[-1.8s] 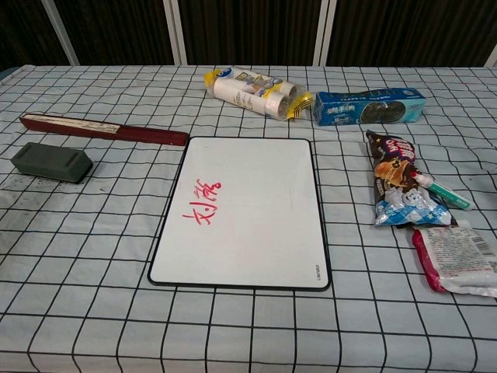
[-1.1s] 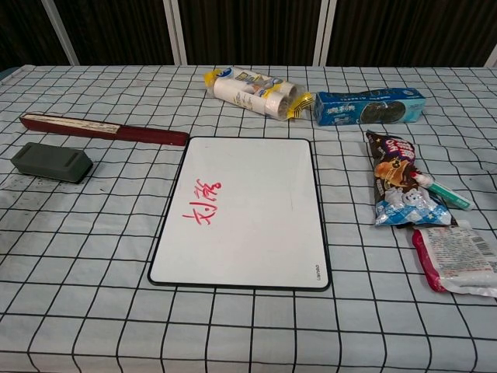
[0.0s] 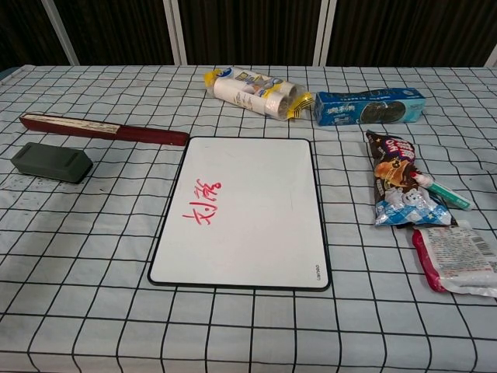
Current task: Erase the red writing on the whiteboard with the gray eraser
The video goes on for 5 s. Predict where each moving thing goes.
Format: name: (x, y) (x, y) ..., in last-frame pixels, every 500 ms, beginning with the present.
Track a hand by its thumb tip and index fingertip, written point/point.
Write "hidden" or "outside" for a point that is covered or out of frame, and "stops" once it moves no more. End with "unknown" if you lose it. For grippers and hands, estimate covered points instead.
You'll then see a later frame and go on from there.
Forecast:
gray eraser: (52, 162) (52, 162) (52, 162) (52, 162) (52, 162) (52, 162) (52, 162) (54, 158) (89, 125) (164, 123) (207, 149)
left robot hand: outside (0, 120)/(20, 89) (5, 148)/(36, 114) (19, 154)/(47, 120) (33, 169)/(56, 136) (36, 173)/(57, 145) (39, 171)/(55, 145) (42, 166)/(56, 142) (77, 133)/(91, 107) (150, 130)/(165, 104) (192, 156)/(207, 131)

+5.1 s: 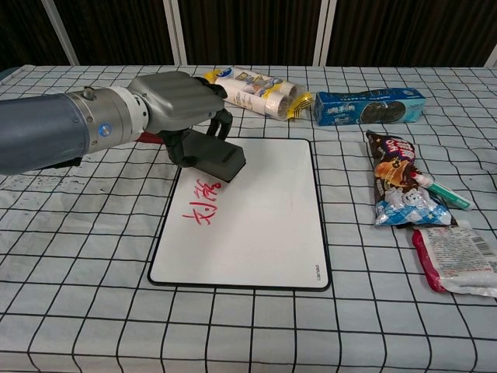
gray eraser: (209, 155) (211, 168) (209, 179) (196, 206) (198, 214) (207, 180) (181, 142) (89, 138) (53, 157) (51, 171) (51, 171)
left robot hand: (195, 162)/(210, 137) (197, 173)/(211, 150) (193, 186)/(209, 160) (180, 213)/(200, 185) (181, 221)/(203, 193) (192, 188)/(211, 161) (167, 152)/(185, 124) (76, 149)/(95, 120) (41, 169)/(56, 140) (28, 166)/(56, 125) (0, 110)/(43, 75)

